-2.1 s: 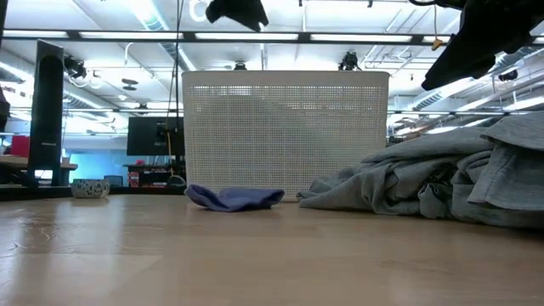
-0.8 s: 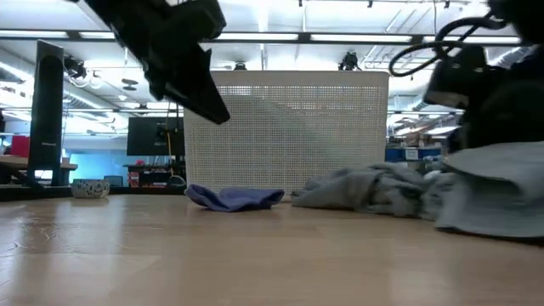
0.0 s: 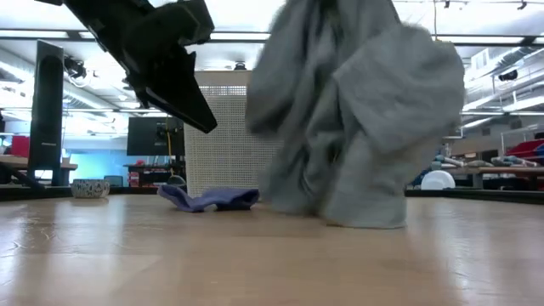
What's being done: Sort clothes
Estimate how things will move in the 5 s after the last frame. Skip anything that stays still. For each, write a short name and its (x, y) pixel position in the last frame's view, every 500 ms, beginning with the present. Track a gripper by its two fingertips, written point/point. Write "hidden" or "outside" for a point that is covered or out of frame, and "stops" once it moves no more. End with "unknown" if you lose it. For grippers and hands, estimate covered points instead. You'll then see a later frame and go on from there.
large grey garment: (355, 110) (304, 38) (297, 66) (289, 94) hidden hidden hidden hidden hidden hidden hidden
purple sock: (209, 198) (209, 198) (209, 198) (209, 198) (209, 198) (209, 198) (220, 199) (230, 181) hidden hidden hidden
robot's left gripper: (211, 129)/(214, 126) (205, 119)/(208, 115) (207, 116)/(210, 113) (206, 117)/(210, 114) (205, 118)/(207, 114) (205, 125)/(208, 123) (213, 202)/(217, 206) (232, 180)/(233, 180) (245, 69)/(245, 69) (266, 3)/(266, 3) (255, 52)/(259, 49)
robot's right gripper: outside outside outside (281, 60)/(283, 61) (267, 125)/(272, 129) (291, 48)/(296, 56) outside outside/(460, 11) (497, 114)/(485, 125) (463, 177)/(458, 187) (438, 178)/(435, 188)

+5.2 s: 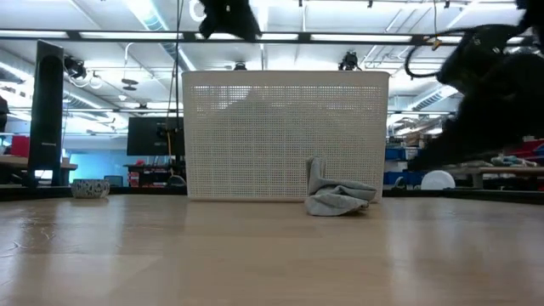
grey sock: (337, 192) (324, 173) (295, 131) (266, 89) (271, 75) (276, 61) (280, 61) (282, 63) (287, 68) hidden hidden
robot's left gripper: (258, 41)/(263, 36) (239, 23)/(243, 14) (202, 17)/(201, 3) (169, 60)/(167, 48) (167, 76)/(164, 67) (159, 91)/(154, 83) (152, 78)/(148, 69) (143, 69)/(136, 59) (139, 68)/(131, 58) stops
robot's right gripper: (412, 167)/(408, 172) (358, 197)/(359, 194) (299, 206)/(300, 206) (276, 42)/(276, 42) outside (282, 15)/(282, 15) (290, 37)/(290, 37) (291, 39)/(291, 39) (299, 53)/(300, 55) (337, 61)/(341, 65) (418, 41)/(418, 52)

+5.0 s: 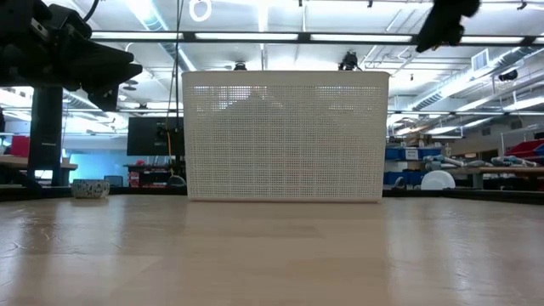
robot's right gripper: (418, 41)/(418, 52) (406, 77)/(400, 91) (423, 70)/(415, 84) (434, 72)/(425, 85) (434, 75)/(425, 87) (422, 99)/(428, 102) stops

